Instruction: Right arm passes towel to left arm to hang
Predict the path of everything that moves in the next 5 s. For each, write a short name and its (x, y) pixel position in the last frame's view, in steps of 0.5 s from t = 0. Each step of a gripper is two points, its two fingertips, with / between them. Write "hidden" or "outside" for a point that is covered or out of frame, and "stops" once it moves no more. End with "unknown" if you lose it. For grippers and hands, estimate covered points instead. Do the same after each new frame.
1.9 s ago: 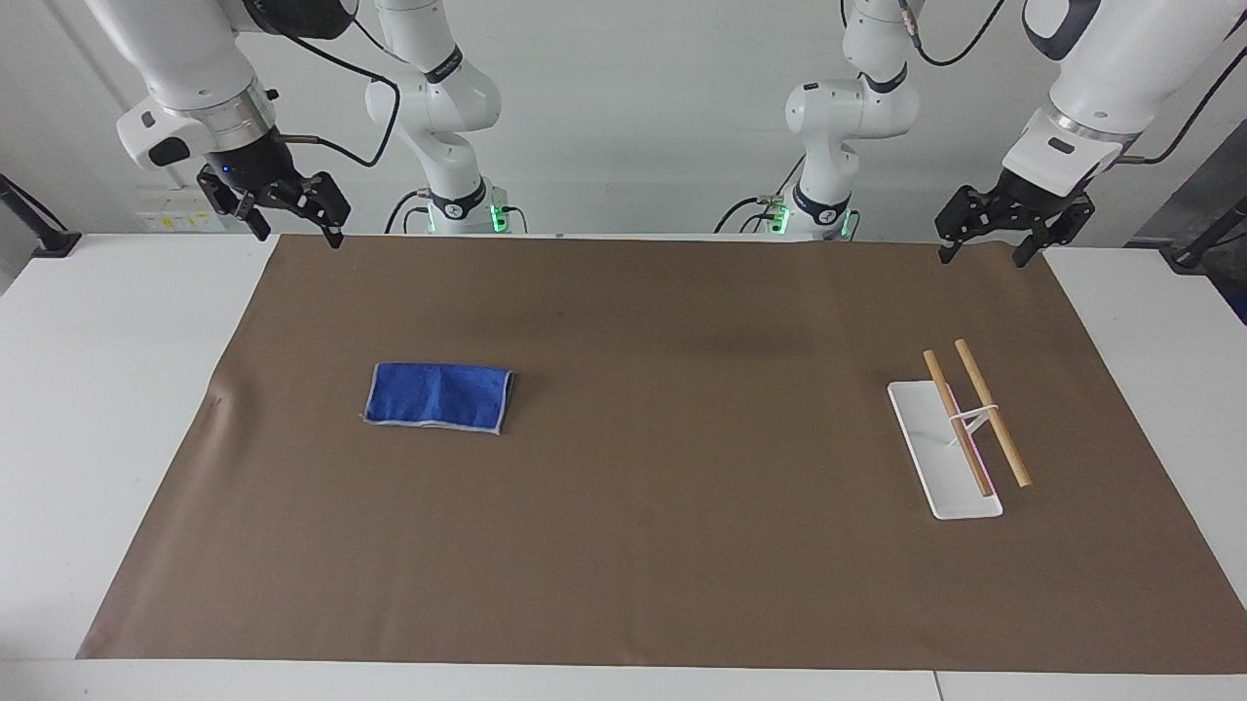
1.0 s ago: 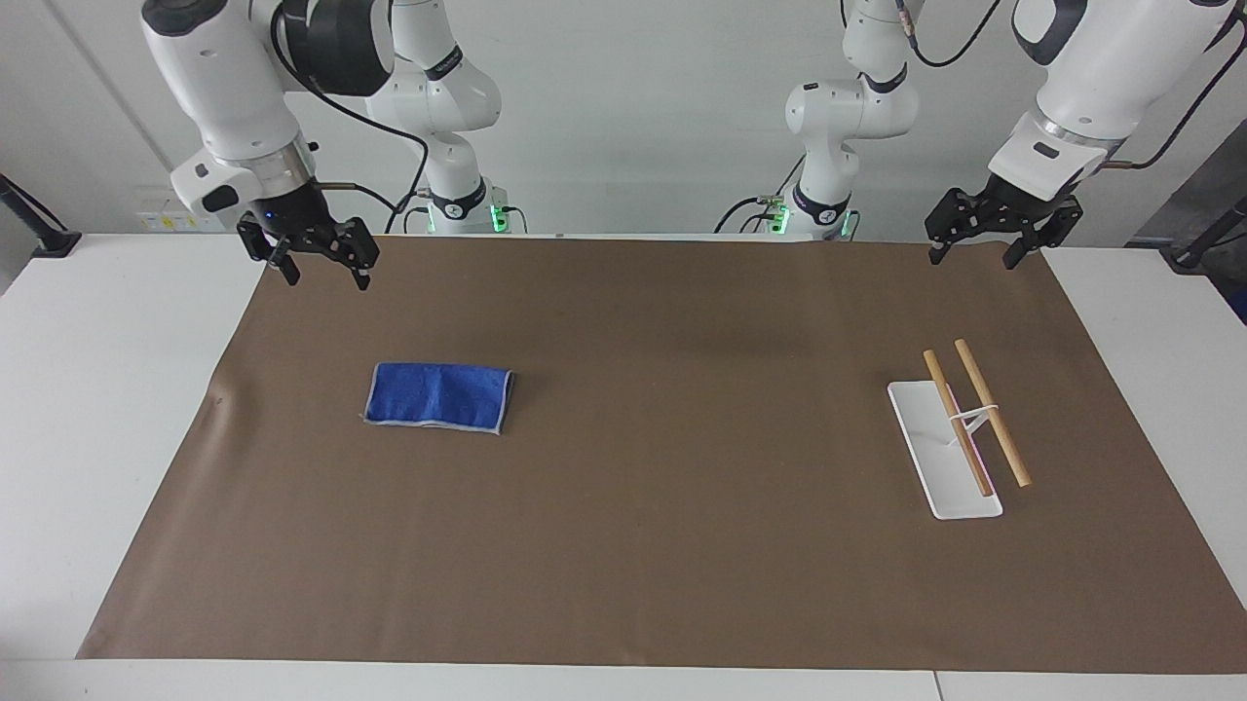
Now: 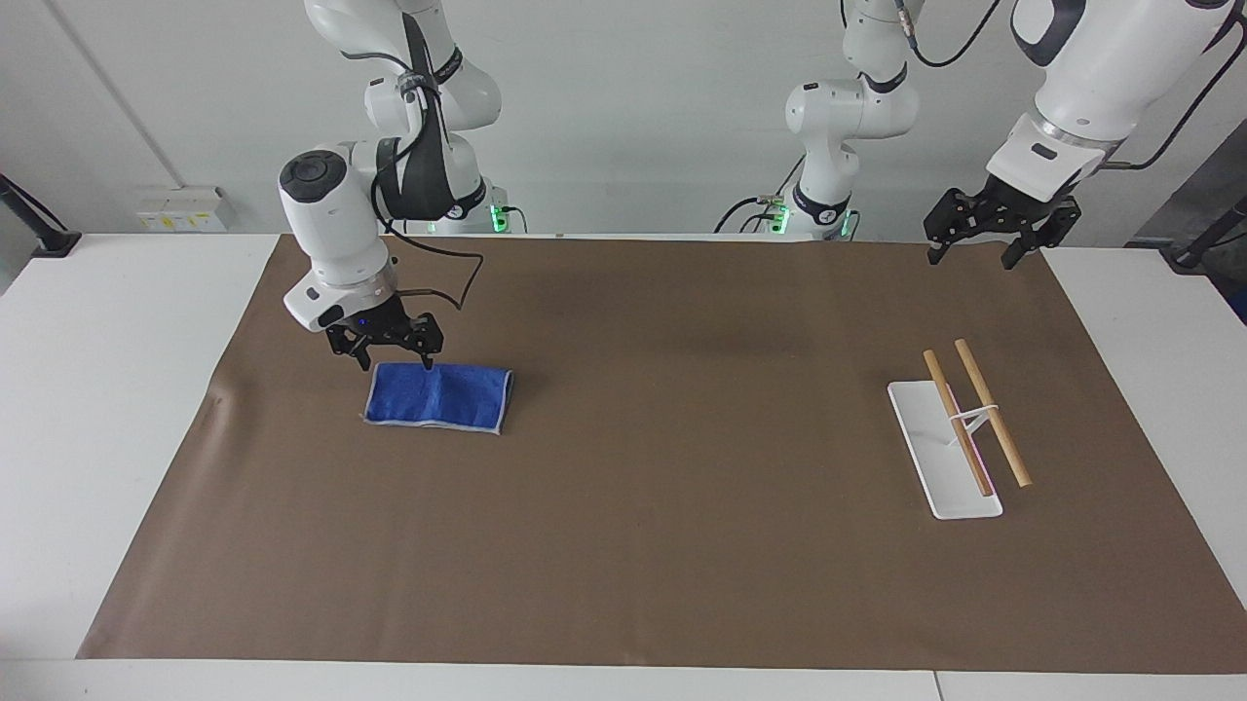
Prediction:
blue towel: (438, 397) (438, 397) (438, 397) (438, 397) (438, 397) (438, 397) (438, 397) (440, 400) (449, 406) (484, 405) (531, 390)
robot's left gripper: (936, 259)/(1005, 263) (936, 259)/(1005, 263) (935, 259)/(1004, 263) (933, 260)/(1002, 263) (934, 260)/(1003, 264) (930, 264)/(998, 270) (931, 265)/(999, 271) (930, 273)/(998, 278) (927, 278)/(992, 281) (920, 289)/(975, 285) (852, 307)/(893, 298)
robot's right gripper: (373, 368)/(430, 368) (377, 373)/(433, 372) (381, 377)/(436, 375) (385, 382)/(439, 380) (405, 392)/(458, 388) (408, 397)/(459, 393) (411, 400)/(459, 397) (428, 403)/(445, 402) (439, 398)/(441, 398) (465, 392)/(467, 391) (517, 376)/(519, 375)

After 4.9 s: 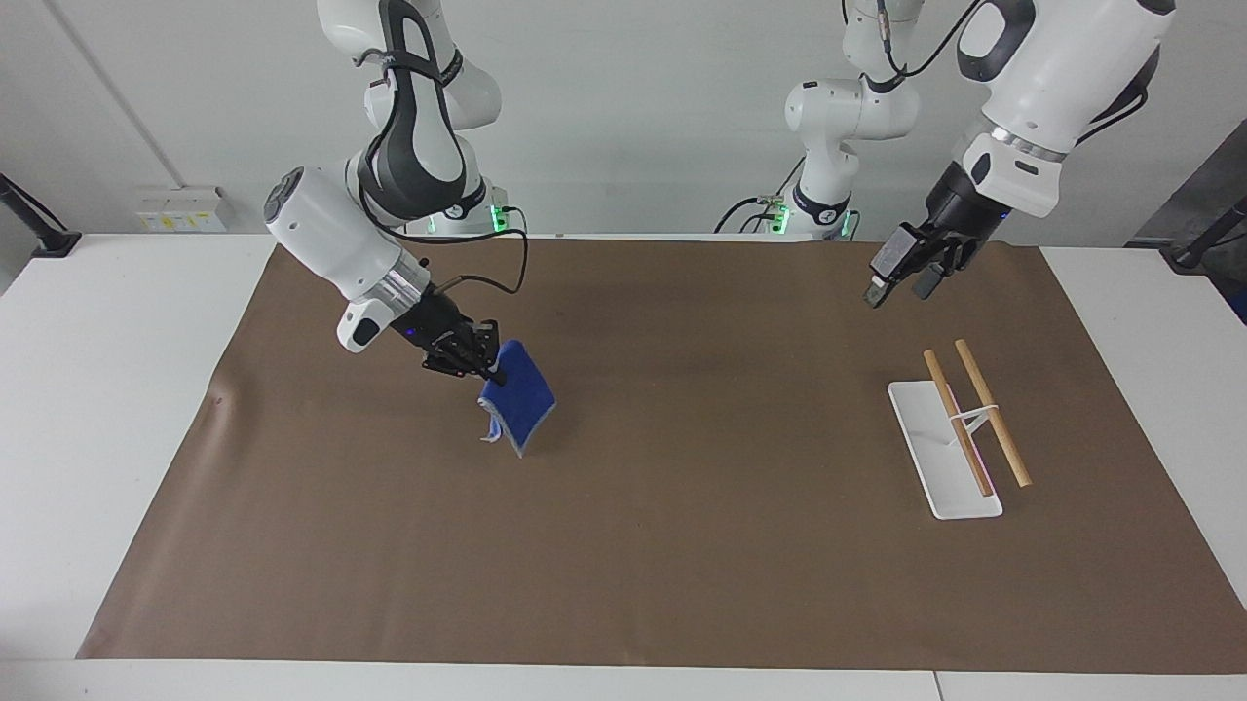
blue towel: (516, 397) (587, 362) (617, 328) (645, 308) (645, 308) (645, 311) (670, 346) (739, 377) (823, 404) (902, 420) (959, 424)
robot's left gripper: (870, 304)/(913, 295) (785, 320)/(817, 308) (716, 334)/(734, 319) (673, 324)/(680, 309) (666, 325)/(665, 313) (668, 326)/(668, 326) (692, 338)/(692, 338) (778, 375)/(778, 374) (889, 404)/(889, 404) (979, 415)/(978, 415) (1052, 411)/(1050, 411)
robot's right gripper: (502, 381)/(504, 381) (566, 350)/(567, 349) (598, 315)/(598, 314) (628, 295)/(629, 293) (627, 294)/(628, 293) (624, 299)/(625, 298) (600, 324)/(609, 312) (517, 354)/(566, 332) (437, 352)/(499, 344) (336, 293)/(403, 295) (250, 226)/(320, 234)

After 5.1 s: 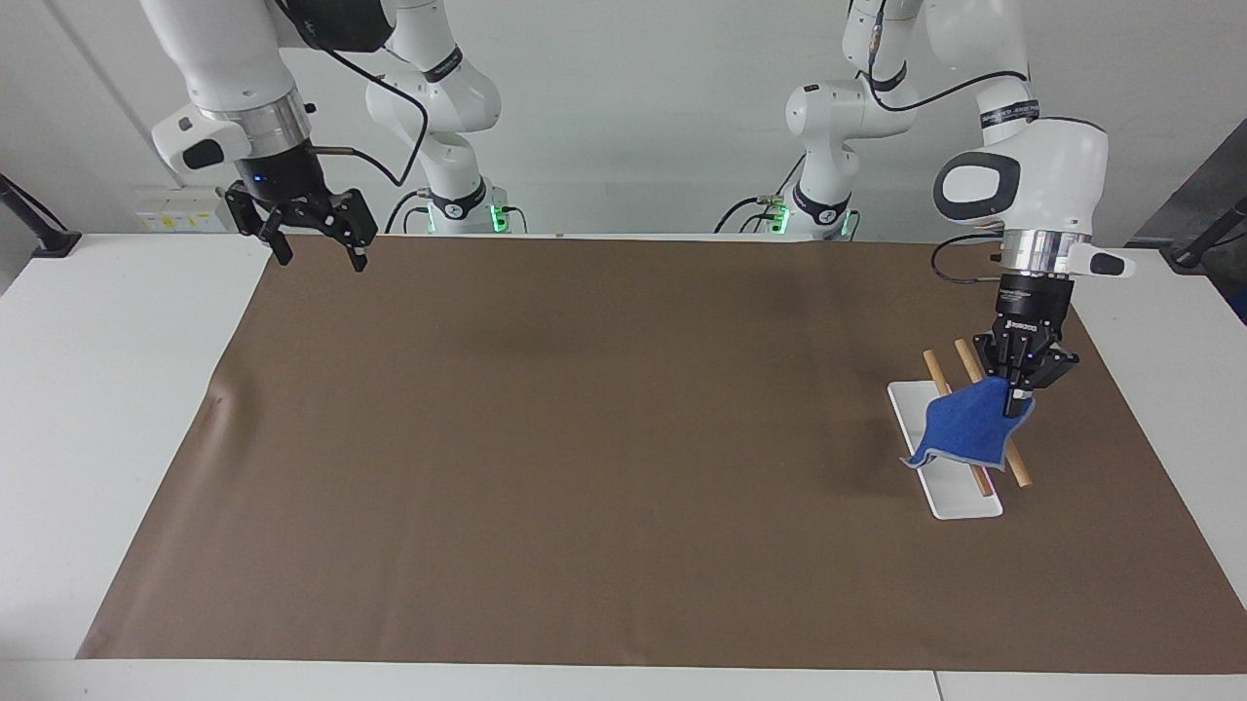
robot's left gripper: (1062, 409)/(1060, 409) (1063, 404)/(1061, 404) (1078, 402)/(1054, 397) (1125, 388)/(1056, 377) (1134, 385)/(1065, 369) (1061, 398)/(1033, 372) (973, 382)/(1009, 366) (967, 321)/(1032, 320) (969, 272)/(1040, 276) (966, 257)/(1038, 264) (960, 249)/(1033, 258)
robot's right gripper: (243, 219)/(313, 227) (260, 223)/(328, 231) (272, 237)/(339, 245) stops

